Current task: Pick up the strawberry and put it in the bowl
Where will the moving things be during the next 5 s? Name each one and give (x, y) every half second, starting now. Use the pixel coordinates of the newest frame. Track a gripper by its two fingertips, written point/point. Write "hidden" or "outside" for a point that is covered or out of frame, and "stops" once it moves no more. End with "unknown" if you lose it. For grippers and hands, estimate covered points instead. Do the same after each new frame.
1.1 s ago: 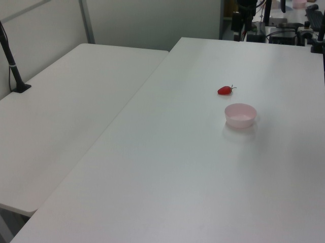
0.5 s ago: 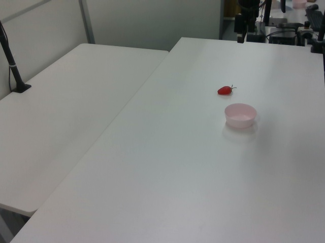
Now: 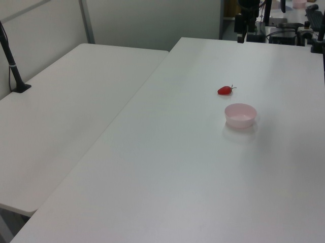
red strawberry: (225, 91) (225, 91) (225, 91) (225, 91) (225, 91) (225, 91) (225, 90) (227, 86) (236, 87) (241, 104) (241, 112)
gripper: (251, 32)/(241, 42) (251, 32)/(241, 42) (249, 32)/(241, 42) (242, 40)/(236, 50) (235, 64)/(230, 74) (230, 81)/(227, 89) (227, 87)/(225, 94) (227, 84)/(226, 88) (237, 83)/(237, 88) (242, 101)/(243, 107) (243, 101)/(243, 110)

